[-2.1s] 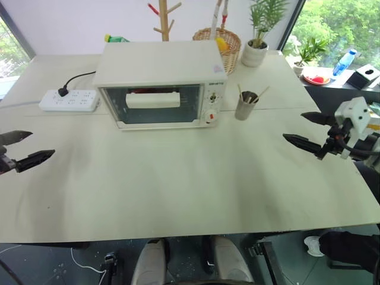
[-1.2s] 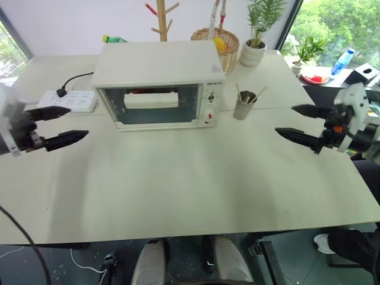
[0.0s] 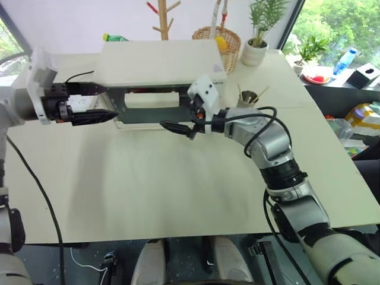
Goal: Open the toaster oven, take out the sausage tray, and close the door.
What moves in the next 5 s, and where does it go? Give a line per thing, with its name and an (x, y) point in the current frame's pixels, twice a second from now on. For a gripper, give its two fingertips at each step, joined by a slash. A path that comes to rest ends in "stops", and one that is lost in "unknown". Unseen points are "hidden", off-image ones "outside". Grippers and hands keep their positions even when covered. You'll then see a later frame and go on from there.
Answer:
glass toaster oven door: (154, 107) (153, 111) (152, 118) (152, 121) (153, 128) (155, 139) (158, 146) (157, 148) (157, 148) (156, 148) (154, 149)
left gripper: (109, 89)/(119, 114) (108, 86)/(118, 109) (119, 92)/(123, 105) (125, 107)/(123, 112) (127, 119)/(126, 122) (133, 137)/(132, 139) (137, 144)/(135, 146) (127, 139)/(126, 141) (109, 125)/(108, 127) (111, 123)/(110, 125) (112, 120)/(111, 122)
right gripper: (175, 101)/(159, 123) (172, 111)/(154, 134) (174, 123)/(156, 148) (178, 127)/(162, 152) (202, 138)/(191, 164) (225, 136)/(213, 163) (213, 113)/(198, 140) (187, 100)/(178, 124) (168, 97)/(167, 110) stops

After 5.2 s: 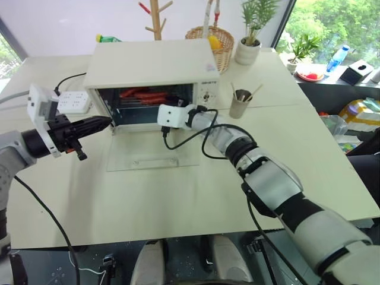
glass toaster oven door: (154, 149) (154, 149) (153, 149) (152, 149) (148, 147) (146, 145) (146, 145) (149, 145) stops
metal baking tray: (148, 96) (148, 96) (148, 96) (147, 96) (145, 95) (143, 96) (144, 102) (147, 109) (150, 116) (153, 123) (163, 142)
curved red sausage: (132, 91) (131, 91) (131, 90) (130, 91) (128, 90) (127, 92) (127, 97) (128, 105) (129, 112) (129, 118) (143, 141)
red sausage: (151, 95) (150, 95) (150, 94) (149, 94) (147, 94) (145, 97) (145, 104) (147, 112) (150, 119) (153, 126) (164, 144)
red sausage: (157, 101) (156, 99) (156, 99) (155, 99) (153, 99) (151, 102) (152, 109) (154, 117) (158, 126) (164, 135) (176, 151)
left gripper: (112, 119)/(111, 121) (112, 120)/(111, 122) (111, 119)/(110, 121) (115, 103)/(113, 105) (118, 90)/(116, 93) (117, 88)/(116, 91) (119, 88)/(118, 90) (125, 87)/(124, 89) (128, 87)/(127, 90) (129, 89)/(128, 91) (112, 120)/(111, 122)
right gripper: (166, 97)/(166, 109) (160, 106)/(160, 111) (158, 105)/(159, 109) (158, 105)/(158, 108) (156, 104)/(156, 107) (155, 107)/(156, 110) (156, 115)/(157, 117) (158, 123)/(159, 126) (163, 131)/(164, 134) (170, 139)/(171, 142) (182, 154)/(184, 157)

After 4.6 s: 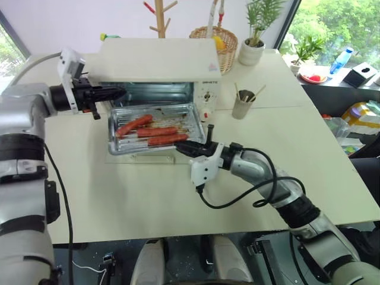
glass toaster oven door: (153, 144) (150, 144) (156, 143) (156, 143) (156, 143) (156, 143) (156, 143) (156, 143) (156, 143) (155, 138) (153, 130)
metal baking tray: (156, 128) (164, 145) (163, 156) (164, 158) (164, 159) (164, 159) (156, 158) (115, 158) (74, 157) (57, 155) (49, 153)
curved red sausage: (134, 125) (145, 145) (141, 158) (143, 160) (144, 161) (147, 163) (142, 164) (105, 167) (67, 170) (53, 170) (46, 168)
red sausage: (157, 132) (166, 147) (163, 157) (165, 159) (166, 160) (167, 160) (160, 159) (122, 157) (84, 156) (68, 154) (60, 151)
red sausage: (167, 140) (178, 154) (177, 163) (179, 165) (180, 166) (180, 165) (174, 164) (139, 158) (104, 153) (89, 149) (81, 145)
left gripper: (126, 91)/(125, 93) (109, 127)/(107, 129) (115, 147)/(112, 151) (134, 149)/(129, 155) (143, 152)/(140, 156) (144, 152)/(142, 155) (136, 153)/(135, 156) (95, 159)/(94, 162) (53, 165)/(53, 167) (36, 166)/(37, 169) (28, 164)/(28, 167)
right gripper: (174, 144)/(175, 147) (184, 157)/(186, 160) (185, 166)/(187, 169) (187, 167)/(189, 170) (188, 168)/(190, 171) (188, 160)/(190, 172) (190, 154)/(193, 171) (204, 153)/(206, 163) (218, 152)/(219, 155) (212, 143)/(212, 145) (199, 135)/(199, 137)

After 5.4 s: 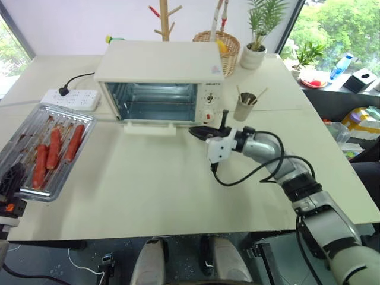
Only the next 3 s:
glass toaster oven door: (151, 123) (152, 107) (153, 103) stops
metal baking tray: (43, 151) (79, 158) (129, 169) (165, 173) (169, 171) stops
curved red sausage: (40, 166) (75, 170) (122, 179) (156, 183) (159, 182) stops
red sausage: (54, 148) (91, 157) (140, 171) (173, 180) (177, 180) stops
red sausage: (74, 142) (110, 154) (155, 173) (186, 186) (189, 185) stops
left gripper: (21, 163)/(22, 166) (59, 164)/(59, 167) (111, 164)/(110, 167) (149, 159)/(147, 162) (139, 156)/(137, 158) (91, 146)/(103, 157) (89, 130)/(103, 151)
right gripper: (189, 129)/(189, 131) (194, 119)/(195, 121) (213, 129)/(214, 131) (232, 142)/(233, 144) (237, 145)/(237, 146) (237, 145)/(237, 151) (255, 144)/(253, 168)

